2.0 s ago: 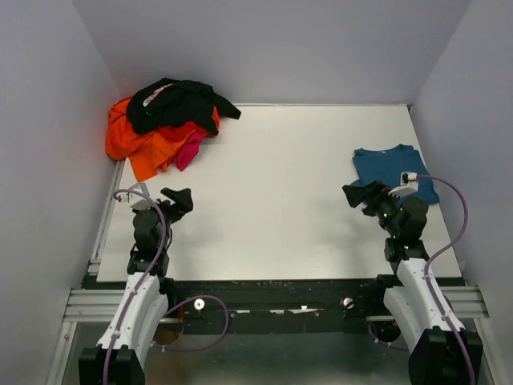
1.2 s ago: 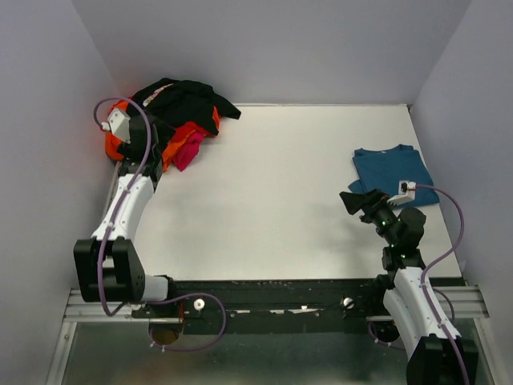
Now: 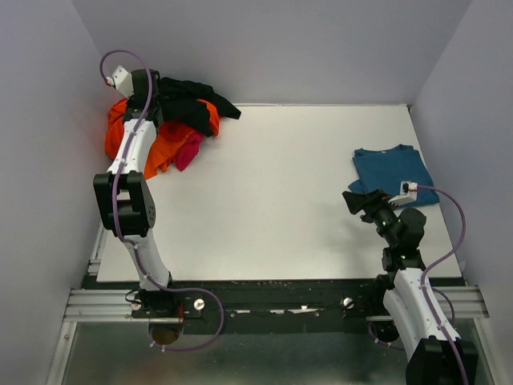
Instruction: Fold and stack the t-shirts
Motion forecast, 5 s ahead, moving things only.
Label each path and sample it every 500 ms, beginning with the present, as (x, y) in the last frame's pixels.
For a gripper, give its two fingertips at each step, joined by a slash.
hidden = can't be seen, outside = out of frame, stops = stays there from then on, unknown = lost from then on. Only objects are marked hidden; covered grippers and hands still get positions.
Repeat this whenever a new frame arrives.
black t-shirt with floral print: (183, 102) (211, 82) (258, 181) (274, 228) (275, 233) (276, 233) (276, 224) (250, 164) (276, 190) (274, 184) (274, 184)
robot's left gripper: (156, 102)/(156, 102) (221, 53)/(221, 53) (181, 85)/(181, 85) (183, 180)/(203, 165) (192, 202)/(213, 189) (212, 207)/(231, 199) (216, 200)/(216, 200) (172, 143)/(172, 143) (184, 216)/(184, 216) (187, 216)/(188, 214) (171, 198)/(190, 183)
robot's right gripper: (345, 192)/(358, 197) (346, 192)/(358, 196) (346, 192)/(358, 197) (345, 191)/(358, 199) (335, 215)/(346, 221) (333, 221)/(333, 221) (336, 187)/(336, 187) (348, 117)/(348, 117) (355, 133)/(355, 133) (334, 109)/(348, 119) (344, 186)/(353, 193)

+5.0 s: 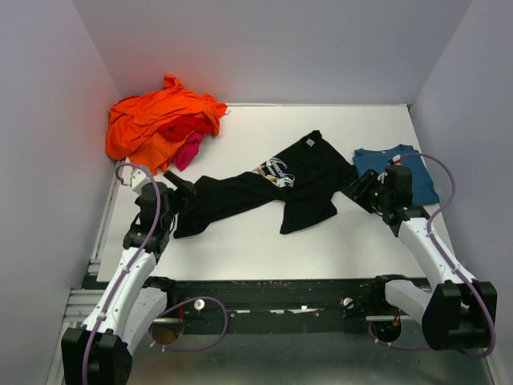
black t-shirt with floral print: (274, 184) (274, 184) (274, 184) (271, 182) (282, 188) (282, 188) (280, 187) (268, 183) (264, 176) (268, 159) (297, 148)
robot's left gripper: (172, 198)/(190, 183) (174, 204)/(191, 187) (174, 200)/(191, 183) (181, 199)/(197, 184) (182, 187)/(198, 173) (192, 170)/(208, 162) (209, 176)/(209, 176) (198, 157)/(198, 157) (175, 143)/(175, 143) (134, 101)/(134, 101) (157, 83)/(157, 83)
robot's right gripper: (343, 190)/(353, 197) (334, 205)/(343, 213) (336, 208)/(336, 208) (366, 189)/(366, 189) (368, 215)/(368, 215) (368, 216)/(368, 216) (367, 216)/(367, 216) (364, 184)/(364, 184) (378, 142)/(378, 142) (423, 106)/(423, 106) (409, 61)/(409, 61)

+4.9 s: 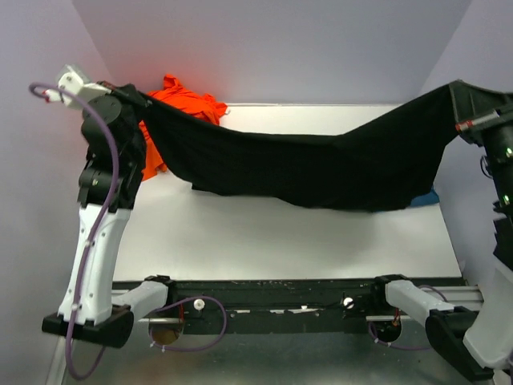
black t-shirt with floral print: (303, 158) (276, 109) (291, 109) (286, 164) (283, 176) (282, 175) (282, 171) stops
robot's left gripper: (133, 85)/(133, 85) (153, 22)/(153, 22) (147, 28)/(147, 28) (166, 167)/(166, 167) (173, 202)/(173, 202) (175, 180)/(175, 180) (177, 165)/(177, 165) (179, 167)/(179, 167) (175, 177)/(182, 167) (177, 214)/(184, 204) (177, 204)/(177, 204)
robot's right gripper: (451, 79)/(451, 79) (412, 32)/(412, 32) (428, 38)/(428, 38) (386, 174)/(386, 174) (379, 194)/(379, 194) (376, 172)/(376, 172) (371, 161)/(371, 161) (368, 151)/(371, 158) (369, 172)/(376, 188) (367, 199)/(374, 214) (367, 200)/(375, 216)

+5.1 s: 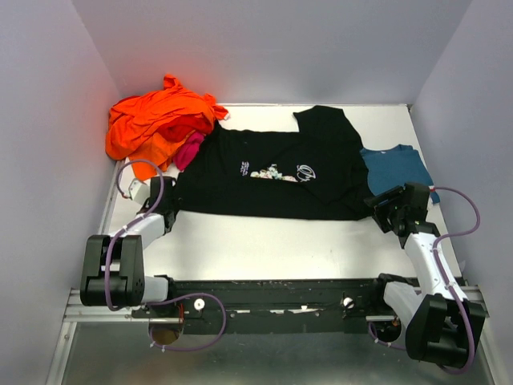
black t-shirt with floral print: (278, 170) (267, 175) (267, 175) (268, 175) (268, 176) (268, 176) (268, 176) (270, 176) (276, 178) (273, 199) (273, 202)
robot's left gripper: (173, 204)/(173, 204) (157, 205)/(157, 205) (157, 205)/(157, 205) (157, 207)/(157, 207) (157, 207)/(157, 207) (157, 207)/(157, 207) (157, 208)/(157, 208) (158, 206)/(158, 206) (146, 164)/(146, 164) (164, 237)/(164, 237) (153, 235)/(160, 220)
robot's right gripper: (368, 200)/(375, 216) (365, 206)/(372, 222) (357, 219)/(362, 230) (362, 223)/(362, 223) (368, 218)/(374, 232) (349, 221)/(356, 233) (350, 216)/(354, 224) (359, 214)/(359, 214) (386, 169)/(386, 169) (373, 241)/(373, 241) (368, 221)/(380, 239)

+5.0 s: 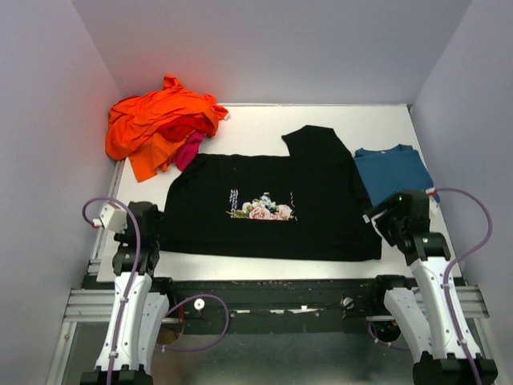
robot's left gripper: (146, 229)/(155, 211) (177, 178)/(196, 169) (196, 158)/(213, 155) (199, 157)/(211, 155) (200, 164)/(200, 164) (192, 161)/(192, 161) (187, 156)/(187, 156) (186, 155)/(186, 155) (186, 156)/(186, 156) (188, 155)/(188, 155) (180, 150)/(180, 150)
robot's right gripper: (368, 211)/(381, 228) (342, 171)/(355, 181) (337, 163)/(350, 171) (335, 161)/(348, 170) (334, 159)/(346, 167) (331, 129)/(345, 136) (326, 131)/(339, 137) (325, 126)/(337, 134) (324, 130)/(332, 137) (321, 138)/(321, 138) (333, 131)/(333, 131)

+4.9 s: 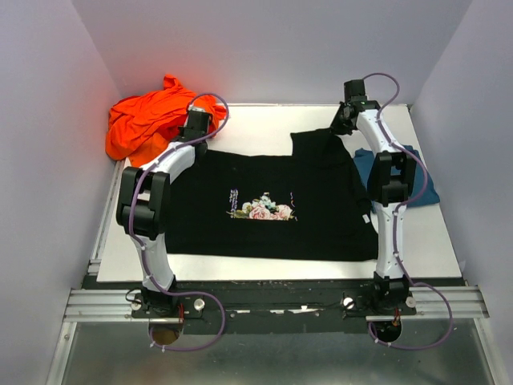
black t-shirt with floral print: (272, 202) (271, 203) (270, 205) (269, 206) (268, 212) (268, 218) stops
robot's left gripper: (182, 151)/(182, 151) (179, 149)/(179, 149) (185, 152)/(185, 152) (178, 155)/(178, 155) (173, 163)/(173, 163) (173, 172)/(173, 172) (174, 184)/(174, 184) (168, 187)/(168, 187) (153, 182)/(167, 181) (158, 169)/(172, 163) (170, 195)/(177, 190)
robot's right gripper: (332, 133)/(332, 133) (332, 136)/(332, 136) (341, 134)/(341, 134) (345, 150)/(345, 150) (349, 165)/(349, 165) (352, 189)/(352, 189) (352, 210)/(352, 210) (349, 212)/(349, 212) (342, 206)/(354, 213) (338, 191)/(350, 196) (345, 192)/(355, 199)

